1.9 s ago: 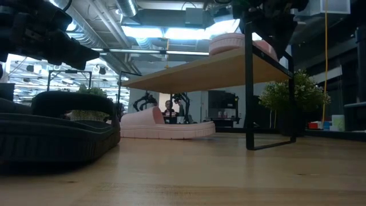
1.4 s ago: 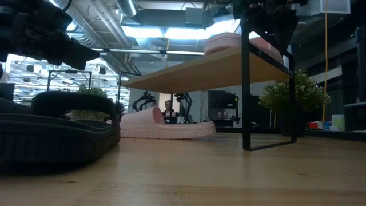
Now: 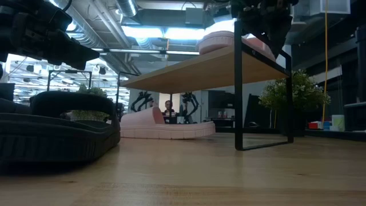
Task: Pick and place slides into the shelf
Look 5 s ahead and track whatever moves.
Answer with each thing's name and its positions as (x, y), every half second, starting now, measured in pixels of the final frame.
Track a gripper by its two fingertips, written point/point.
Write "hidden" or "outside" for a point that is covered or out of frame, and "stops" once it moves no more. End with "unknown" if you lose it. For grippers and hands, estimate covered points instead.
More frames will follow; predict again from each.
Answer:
robot's left gripper: (98, 55)/(98, 55) (98, 55)/(98, 55) (98, 55)/(98, 55) (98, 55)/(98, 55) (98, 55)/(98, 55) (99, 53)/(99, 53) (99, 54)/(99, 54) (99, 54)/(99, 54) (99, 54)/(99, 54) (100, 58)/(100, 58) (100, 67)/(100, 67)
robot's right gripper: (277, 53)/(275, 60) (283, 54)/(282, 61) (289, 53)/(286, 60) (301, 54)/(301, 56) (303, 52)/(303, 53) (302, 25)/(302, 25) (286, 47)/(286, 47) (279, 69)/(278, 69) (279, 71)/(279, 71) (284, 76)/(284, 77) (308, 83)/(307, 83)

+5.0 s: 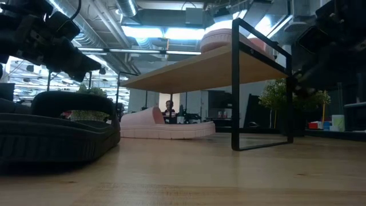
robot's left gripper: (100, 67)/(100, 67) (100, 77)/(100, 77) (101, 86)/(101, 86) (107, 78)/(107, 77) (111, 93)/(109, 87) (113, 107)/(114, 102) (127, 113)/(129, 108) (129, 118)/(131, 114) (126, 122)/(129, 117) stops
robot's right gripper: (308, 83)/(307, 83) (346, 74)/(345, 75) (352, 72)/(351, 72) (352, 71)/(351, 72) (354, 71)/(353, 72) (362, 68)/(360, 69) stops

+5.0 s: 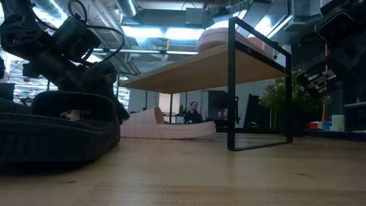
pink slide sandal: (166, 125) (167, 125) (168, 125) (164, 125) (159, 125) (136, 119) (113, 111) (108, 82) (110, 56) (121, 28) (130, 13)
robot's left gripper: (125, 123)/(128, 118) (128, 119)/(131, 113) (133, 125)/(135, 121) (136, 121)/(136, 121) (133, 123)/(133, 123) (111, 109)/(111, 109) (80, 91)/(80, 91) (67, 62)/(67, 62) (60, 38)/(60, 38) (74, 23)/(74, 23) (85, 24)/(85, 24)
robot's right gripper: (361, 69)/(359, 69) (359, 65)/(358, 66) (359, 64)/(357, 65) (358, 64)/(357, 65) (358, 65)/(357, 65) (358, 65)/(357, 65) (359, 63)/(358, 64) outside outside outside outside

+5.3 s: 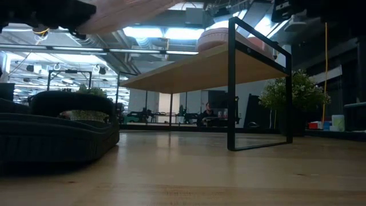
pink slide sandal: (134, 6) (150, 8) (165, 11) (179, 18) (187, 25) (187, 25) (186, 26) (186, 25) (186, 19) (188, 17) (188, 17)
robot's left gripper: (96, 10)/(96, 10) (129, 22)/(129, 22) (138, 3)/(138, 3) (154, 15)/(154, 15) (159, 17)/(159, 17) (159, 17)/(159, 17) (159, 17)/(159, 17) (159, 11)/(159, 11) outside outside (166, 1)/outside
robot's right gripper: outside outside outside outside outside (197, 4)/outside (185, 6)/outside (187, 10)/(186, 1) (187, 9)/outside (186, 6)/(186, 1) (190, 6)/(190, 5)

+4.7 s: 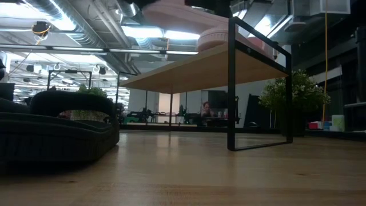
pink slide sandal: (188, 15) (188, 18) (193, 17) (203, 15) (209, 20) (206, 23) (195, 33) (180, 48) (176, 54) (174, 59) (173, 61)
robot's left gripper: outside (168, 4)/(168, 3) outside outside (149, 9)/(149, 9) (148, 4)/(148, 4) outside outside (144, 1)/(144, 1) stops
robot's right gripper: (186, 4)/(186, 3) (192, 8)/(192, 8) (195, 6)/(195, 5) (202, 3)/(202, 3) (217, 11)/(218, 10) (216, 11)/(216, 11) (200, 22)/(200, 22) (185, 41)/(185, 41) (182, 51)/(182, 51) (179, 59)/(180, 58) (177, 61)/(180, 57)

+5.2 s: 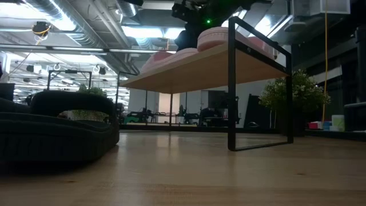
robot's left gripper: (141, 4)/(141, 4) (139, 7)/(139, 7) (140, 13)/(140, 13) (142, 26)/(142, 26) (158, 27)/(158, 27) (170, 29)/(170, 29) (166, 38)/(168, 38) (160, 33)/(165, 33) (158, 52)/(164, 54) (157, 52)/(162, 56) (154, 54)/(158, 59)
robot's right gripper: (176, 60)/(179, 55) (176, 44)/(179, 42) (183, 4)/(183, 4) (205, 15)/(205, 15) (247, 6)/(247, 6) (265, 21)/(265, 21) (266, 28)/(265, 28) (266, 29)/(266, 30) (268, 35)/(268, 35) (270, 38)/(270, 38) (271, 41)/(271, 41)

